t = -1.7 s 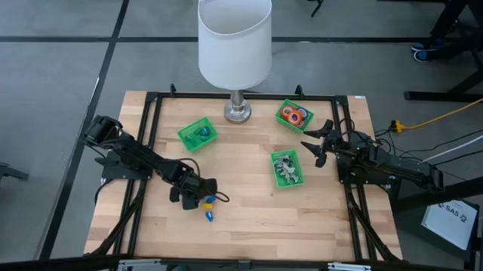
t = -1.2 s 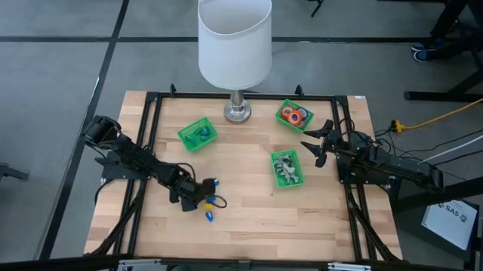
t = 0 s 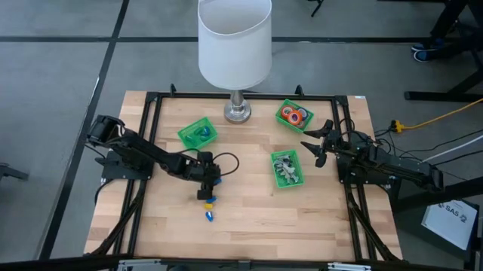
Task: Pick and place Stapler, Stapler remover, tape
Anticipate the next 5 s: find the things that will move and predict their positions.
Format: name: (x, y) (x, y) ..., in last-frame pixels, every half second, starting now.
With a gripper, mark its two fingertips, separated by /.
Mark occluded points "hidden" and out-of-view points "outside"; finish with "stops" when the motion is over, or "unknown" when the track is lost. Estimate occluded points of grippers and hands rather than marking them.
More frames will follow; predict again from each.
small blue plastic cap: (217, 181) hidden hidden hidden hidden hidden hidden hidden hidden (192, 137) (192, 137)
robot's left gripper: (217, 173)/(217, 183) (216, 175)/(217, 181) (217, 177)/(217, 179) (208, 156)/(208, 158) (192, 125)/(194, 126) (194, 126)/(196, 130) (197, 126)/(200, 132) (213, 140)/(214, 148) (217, 153)/(217, 161) (227, 167)/(227, 175) (225, 184)/(222, 192)

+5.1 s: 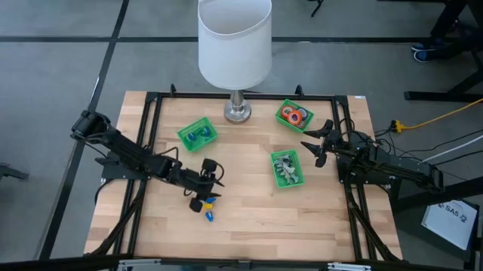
robot's left gripper: (224, 187)/(221, 194) (219, 196)/(215, 204) (216, 196)/(213, 203) (209, 196)/(205, 203) (208, 196)/(205, 204) (209, 196)/(206, 203) (210, 193)/(207, 202) (210, 199)/(206, 210) (211, 195)/(208, 205) (209, 191)/(208, 201) (211, 193)/(211, 202)

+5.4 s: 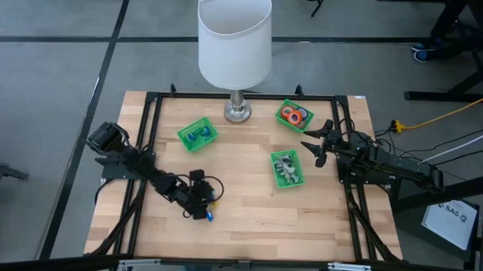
robot's left gripper: (213, 190)/(214, 199) (212, 191)/(212, 193) (210, 154)/(210, 157) (201, 122)/(202, 124) (199, 122)/(201, 125) (205, 130)/(207, 136) (214, 158)/(214, 166) (211, 191)/(207, 199) (218, 209)/(212, 216) (220, 202)/(215, 209) (217, 202)/(212, 209)

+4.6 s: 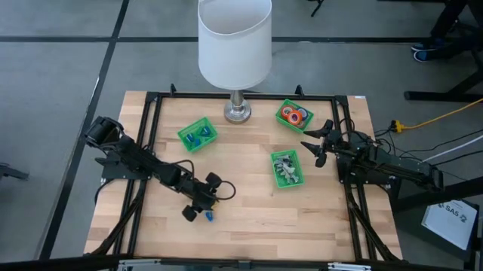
small yellow plastic cap: (214, 204) (214, 204) hidden hidden hidden hidden hidden hidden (197, 139) stops
robot's left gripper: (218, 202)/(213, 209) (217, 202)/(212, 209) (220, 205)/(215, 211) (217, 205)/(215, 207) (219, 167)/(218, 170) (202, 131)/(203, 133) (200, 127)/(201, 130) (200, 124)/(203, 131) (211, 123)/(214, 132) (216, 169)/(213, 179) (210, 199)/(202, 205)

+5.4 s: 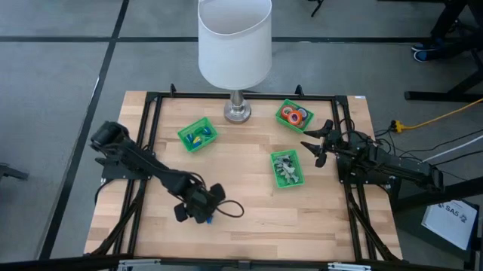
small blue plastic cap: (209, 218) hidden hidden hidden hidden hidden (210, 135) (202, 128) hidden hidden hidden
robot's left gripper: (212, 208)/(203, 212) (214, 214)/(203, 217) (216, 218)/(204, 221) (214, 217)/(205, 219) (209, 213)/(207, 214) (221, 176)/(219, 178) (210, 127)/(210, 129) (200, 126)/(202, 128) (198, 121)/(202, 128) (201, 123)/(205, 131) (202, 133)/(203, 143)

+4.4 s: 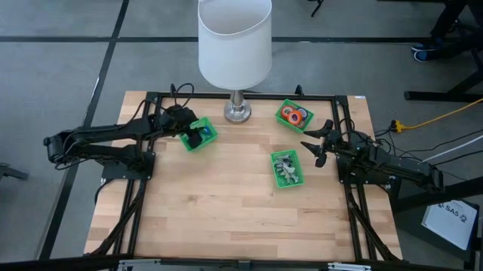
robot's left gripper: (199, 120)/(204, 128) (205, 133)/(206, 143) (193, 135)/(195, 145) (192, 147)/(192, 158) (192, 152)/(191, 163) stops

